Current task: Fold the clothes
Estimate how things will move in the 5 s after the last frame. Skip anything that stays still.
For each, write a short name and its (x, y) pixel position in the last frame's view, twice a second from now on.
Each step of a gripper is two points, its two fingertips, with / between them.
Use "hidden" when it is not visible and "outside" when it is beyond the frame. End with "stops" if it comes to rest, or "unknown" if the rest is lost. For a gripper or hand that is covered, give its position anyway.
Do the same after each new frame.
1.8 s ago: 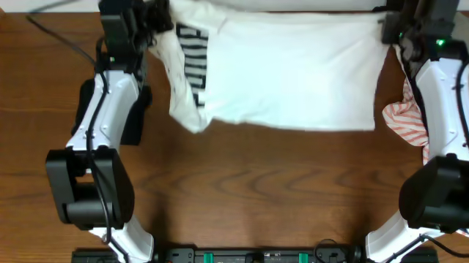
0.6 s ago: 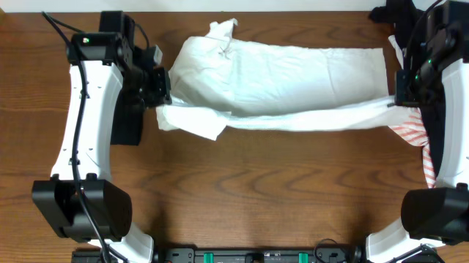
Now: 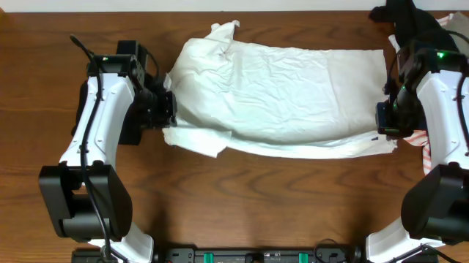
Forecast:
robot's left gripper: (176, 123)/(177, 123) (179, 91)/(180, 91) (187, 91)/(188, 91) (187, 96)/(188, 96) (187, 96)/(188, 96) (187, 96)/(188, 96) (187, 96)/(188, 96) (187, 91)/(188, 91) (186, 82)/(188, 82) (183, 89)/(190, 88) (172, 115)/(186, 114)
robot's right gripper: (390, 137)/(390, 137) (389, 113)/(392, 114) (388, 115)/(390, 115) (381, 131)/(387, 132) (368, 139)/(385, 141) (363, 140)/(380, 141) (370, 139)/(373, 139) (374, 132)/(374, 132) (377, 104)/(384, 105) (375, 125)/(380, 126) (374, 127)/(380, 128)

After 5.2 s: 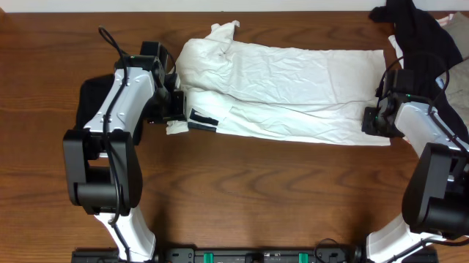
white t-shirt with black print: (274, 92) (274, 91) (274, 91) (274, 90) (273, 90) (273, 90) (268, 93) (265, 95) (265, 95) (272, 99) (282, 105)
robot's left gripper: (170, 120)/(187, 118) (171, 116)/(178, 116) (174, 109)/(175, 109) (153, 86)/(154, 86) (143, 94)/(158, 95) (181, 102)/(190, 102) (170, 119)/(179, 121) (163, 127)/(173, 128) (166, 132)/(176, 133) (168, 145)/(175, 145) (177, 131)/(182, 131)
robot's right gripper: (374, 128)/(380, 129) (374, 129)/(380, 130) (374, 129)/(379, 130) (374, 130)/(379, 130) (374, 130)/(379, 131) (374, 131)/(379, 131) (374, 131)/(379, 132) (374, 125)/(380, 126) (367, 127)/(373, 127) (382, 146)/(387, 147) (390, 150)/(397, 151)

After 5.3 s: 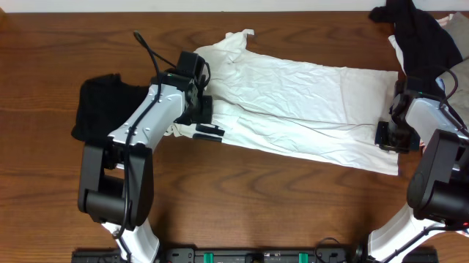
white t-shirt with black print: (287, 108) (287, 108) (287, 108) (287, 108) (287, 108) (285, 105) (284, 105) (281, 107) (269, 114) stops
robot's left gripper: (196, 116)/(210, 116) (199, 118)/(212, 116) (211, 113)/(211, 113) (218, 79)/(219, 79) (207, 91)/(216, 90) (190, 112)/(201, 111) (187, 122)/(200, 121) (183, 130)/(196, 129) (168, 143)/(177, 141) stops
robot's right gripper: (390, 150)/(397, 151) (390, 150)/(397, 151) (390, 150)/(396, 151) (390, 150)/(396, 151) (390, 150)/(396, 151) (389, 140)/(397, 142) (375, 127)/(384, 130) (383, 149)/(393, 152) (385, 153)/(394, 155) (372, 126)/(385, 128) (326, 136)/(335, 130)

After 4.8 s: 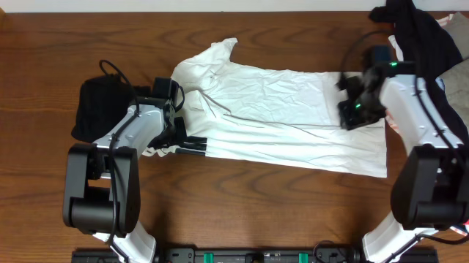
robot's right gripper: (341, 126)/(352, 123) (316, 137)/(324, 130) (311, 142)/(318, 135) (310, 141)/(316, 136) (321, 125)/(321, 125) (328, 113)/(335, 109) (321, 135)/(326, 133) (320, 141)/(325, 138) (325, 131)/(335, 127) (344, 111)/(363, 107) (347, 118)/(367, 115)

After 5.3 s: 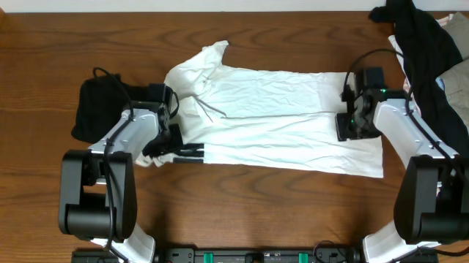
robot's left gripper: (166, 152)/(176, 150) (167, 165)/(178, 162) (147, 88)/(183, 84) (174, 49)/(204, 54) (184, 48)/(211, 55) (193, 55)/(210, 60) (205, 62)/(206, 63) (194, 49)/(194, 50) (192, 53)/(193, 54) stops
robot's right gripper: (340, 135)/(358, 133) (339, 140)/(356, 139) (342, 97)/(375, 95) (340, 106)/(373, 104) (342, 109)/(371, 107) (344, 109)/(369, 107) (345, 107)/(368, 106) (355, 79)/(379, 80) (357, 72)/(379, 75) (354, 68)/(375, 71) (362, 71)/(362, 71)

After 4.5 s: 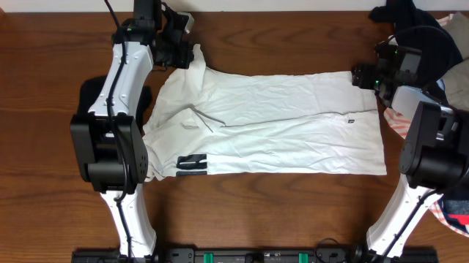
white t-shirt with black print: (260, 123) (260, 123) (260, 123) (260, 124) (260, 134) (260, 141) (261, 145) stops
robot's left gripper: (192, 56)/(193, 56) (192, 56)/(193, 56) (192, 61)/(193, 61) (187, 66)/(187, 66) (181, 94)/(182, 94) (180, 112)/(181, 112) (181, 132)/(182, 132) (180, 138)/(183, 138) (178, 138)/(184, 136) (179, 117)/(184, 117) (170, 126)/(180, 124)
robot's right gripper: (354, 68)/(375, 71) (362, 71)/(362, 71) (362, 73)/(362, 73) (376, 75)/(376, 75) (388, 96)/(388, 96) (386, 109)/(386, 109) (392, 120)/(392, 120) (392, 121)/(394, 121) stops

